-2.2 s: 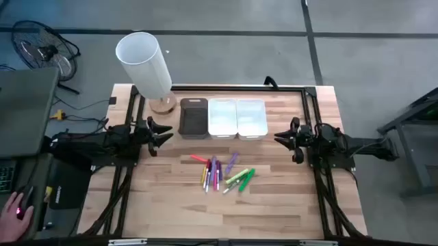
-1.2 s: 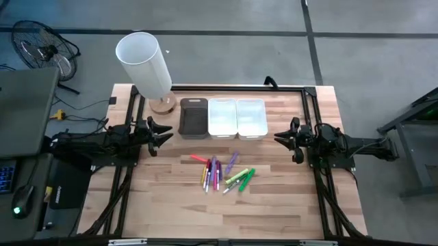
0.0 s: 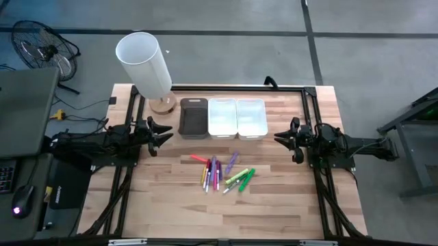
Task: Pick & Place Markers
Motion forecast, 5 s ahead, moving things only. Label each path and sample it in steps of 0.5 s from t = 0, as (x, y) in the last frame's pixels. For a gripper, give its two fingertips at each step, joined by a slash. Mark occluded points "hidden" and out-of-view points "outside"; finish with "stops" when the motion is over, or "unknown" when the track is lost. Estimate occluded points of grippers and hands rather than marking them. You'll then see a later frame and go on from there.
robot's right gripper: (275, 139)/(275, 136) (275, 139)/(275, 136) (275, 138)/(275, 136) (274, 137)/(274, 134) (273, 138)/(277, 135) (264, 155)/(267, 146) (261, 176)/(256, 166) (255, 180)/(249, 172) (256, 179)/(250, 171) (255, 180)/(249, 172) (256, 182)/(251, 175)

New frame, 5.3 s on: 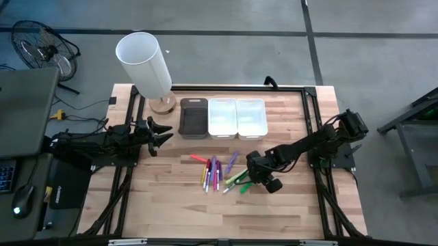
green marker: (249, 183) (251, 182) (253, 180) (255, 178) (250, 164) (246, 149) (243, 136) (253, 119) (257, 113) (255, 115) (253, 121)
robot's right gripper: (257, 182)/(253, 177) (257, 181)/(255, 178) (257, 181)/(256, 178) (263, 180)/(263, 177) (260, 177)/(261, 174) (248, 161)/(250, 160) (244, 147)/(246, 146) (254, 129)/(256, 128) (256, 119)/(258, 119) (253, 126)/(256, 125) (254, 126)/(259, 126)

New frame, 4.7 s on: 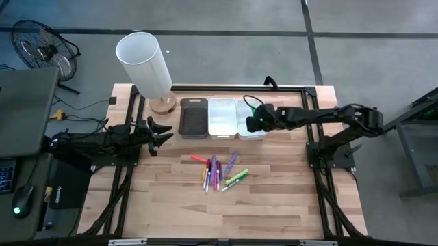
robot's right gripper: (253, 125)/(257, 125) (253, 127)/(259, 126) (252, 134)/(256, 130) (251, 154)/(253, 148) (253, 172)/(252, 165) (240, 187)/(238, 179) (233, 192)/(230, 182) (237, 193)/(232, 184) (240, 191)/(235, 183) (241, 188)/(237, 179) (241, 186)/(238, 181)

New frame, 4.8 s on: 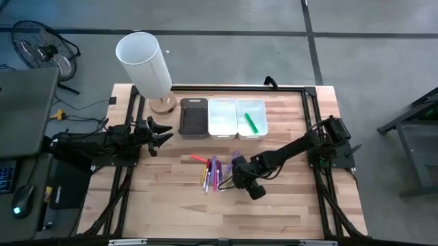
green and grey pen: (234, 184) (235, 187) (235, 186) (237, 178) (234, 163) (229, 138) (228, 111) (228, 113) (229, 123) stops
robot's right gripper: (241, 186)/(238, 179) (241, 186)/(239, 183) (241, 186)/(240, 184) (243, 184)/(243, 183) (241, 170)/(241, 168) (229, 139)/(229, 138) (227, 116)/(229, 115) (227, 118)/(228, 118) (225, 121)/(229, 120) (238, 138)/(240, 135) (262, 146)/(262, 143)

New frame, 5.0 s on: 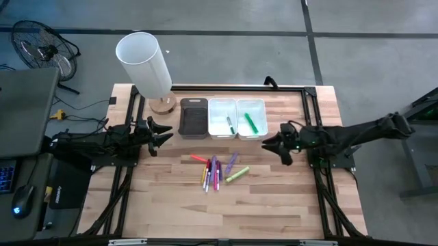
robot's left gripper: (172, 129)/(173, 135) (172, 129)/(173, 135) (172, 129)/(173, 135) (172, 129)/(173, 135) (172, 129)/(173, 135) (173, 132)/(173, 138) (172, 141)/(170, 148) (177, 143)/(176, 151) (185, 148)/(183, 155) (191, 148)/(186, 157) (200, 150)/(194, 161)

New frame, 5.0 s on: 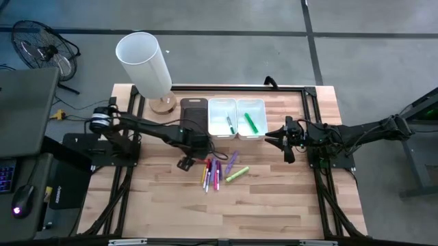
orange-red marker: (201, 159) (201, 159) hidden hidden hidden hidden hidden hidden hidden hidden (188, 148)
robot's left gripper: (200, 150)/(194, 161) (200, 150)/(196, 161) (199, 158)/(195, 167) (198, 157)/(195, 165) (200, 157)/(196, 164) (199, 160)/(193, 167) (198, 161)/(193, 168) (194, 165)/(193, 167) (191, 164)/(189, 166) (193, 162)/(192, 165) (188, 144)/(189, 146)

